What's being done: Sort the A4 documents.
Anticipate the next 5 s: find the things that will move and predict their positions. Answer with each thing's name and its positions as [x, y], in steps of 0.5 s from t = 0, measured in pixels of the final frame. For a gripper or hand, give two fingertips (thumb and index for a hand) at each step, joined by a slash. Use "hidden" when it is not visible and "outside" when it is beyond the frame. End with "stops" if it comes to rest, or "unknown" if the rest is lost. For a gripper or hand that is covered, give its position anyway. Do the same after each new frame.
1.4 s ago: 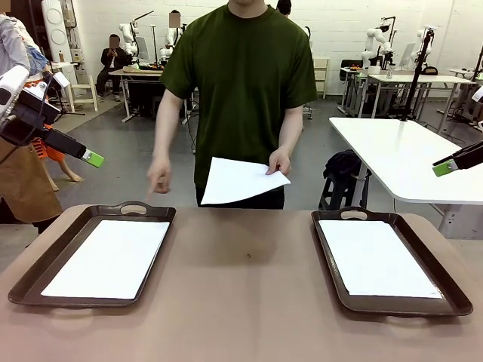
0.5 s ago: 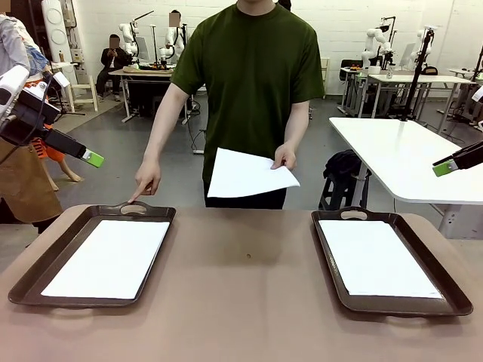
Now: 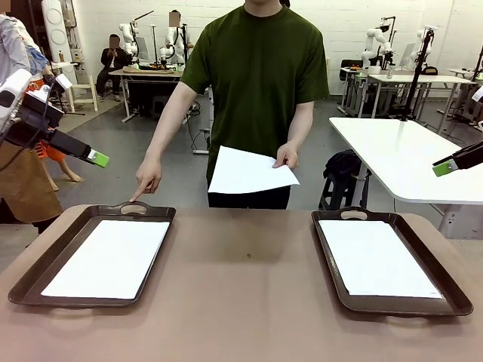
white A4 paper sheet: [249, 172] [248, 172] [246, 171] [244, 171] [243, 170] [244, 171] [244, 171] [244, 171] [244, 174] [243, 182] [237, 182]
hand on the right: [273, 167]/[283, 169] [272, 166]/[282, 169] [271, 166]/[282, 168] [270, 165]/[281, 168] [269, 165]/[280, 167] [269, 165]/[280, 167] [270, 165]/[281, 167] [270, 165]/[281, 167] [272, 163]/[281, 168] [277, 165]/[283, 172] [282, 180]/[287, 185]
robot's left gripper: [107, 163]/[100, 161] [151, 158]/[144, 168] [189, 161]/[181, 179] [208, 164]/[201, 185] [217, 157]/[211, 179] [226, 161]/[222, 181] [228, 164]/[226, 174] [228, 168]/[227, 170] stops

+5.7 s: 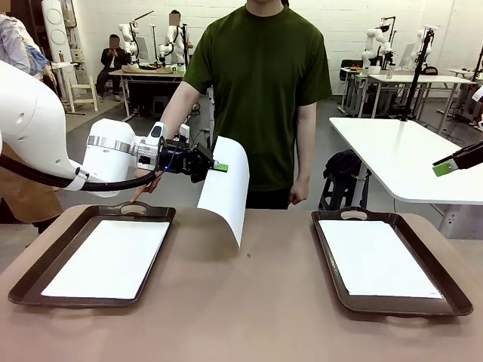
white A4 paper sheet: [229, 183] [217, 184] [176, 201] [146, 223] [131, 250] [123, 240] [119, 242] [115, 244] [111, 247] [106, 251] [108, 257]
robot's left gripper: [227, 169]/[227, 169] [218, 166]/[218, 166] [172, 177]/[172, 177] [150, 197]/[150, 197] [126, 226]/[125, 226] [113, 224]/[113, 224] [95, 229]/[95, 230] [101, 226]/[100, 226] [103, 225]/[92, 230] [100, 223]/[75, 231] [97, 222]/[70, 230]

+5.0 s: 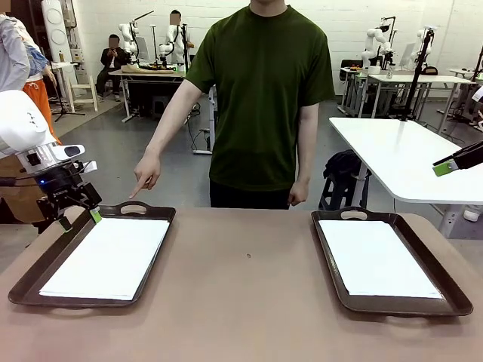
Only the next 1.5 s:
hand on the left: [149, 189]/[130, 198] [151, 189]/[131, 197] [157, 189]/[142, 194] [162, 190]/[152, 192]
hand on the right: [288, 204]/[293, 204] [291, 206]/[296, 206] [296, 207]/[301, 207] [301, 208]/[307, 208]

